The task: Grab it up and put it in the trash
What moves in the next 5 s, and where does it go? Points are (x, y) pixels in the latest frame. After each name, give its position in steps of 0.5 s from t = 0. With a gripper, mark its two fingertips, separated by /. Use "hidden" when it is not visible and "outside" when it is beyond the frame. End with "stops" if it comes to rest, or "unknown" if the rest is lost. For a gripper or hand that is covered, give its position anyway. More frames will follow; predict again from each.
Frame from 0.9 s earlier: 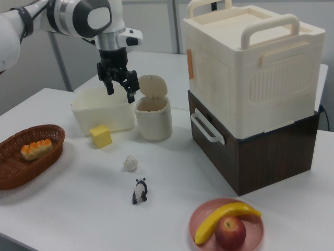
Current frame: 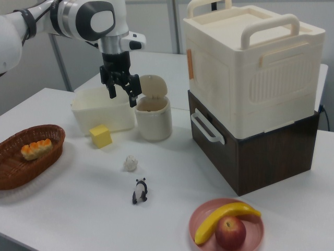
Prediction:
crumpled white paper ball: (130, 163) (130, 163) (130, 163) (130, 163) (130, 163) (130, 163) (130, 163) (129, 163) (130, 163) (131, 131) hidden
gripper: (133, 106)/(114, 98) (132, 107)/(114, 99) (132, 109)/(113, 101) (132, 110)/(113, 102) (127, 117)/(106, 111) (128, 136)/(105, 135) (139, 154)/(117, 153) (145, 165)/(123, 164) (138, 167)/(122, 166) (135, 141)/(132, 141) (145, 99)/(142, 98)

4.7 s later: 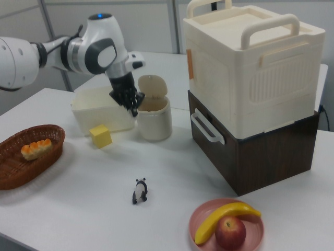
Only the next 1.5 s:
gripper: (135, 116)/(132, 115) (155, 97)/(148, 94) (159, 100)/(144, 92) (140, 112)/(123, 105)

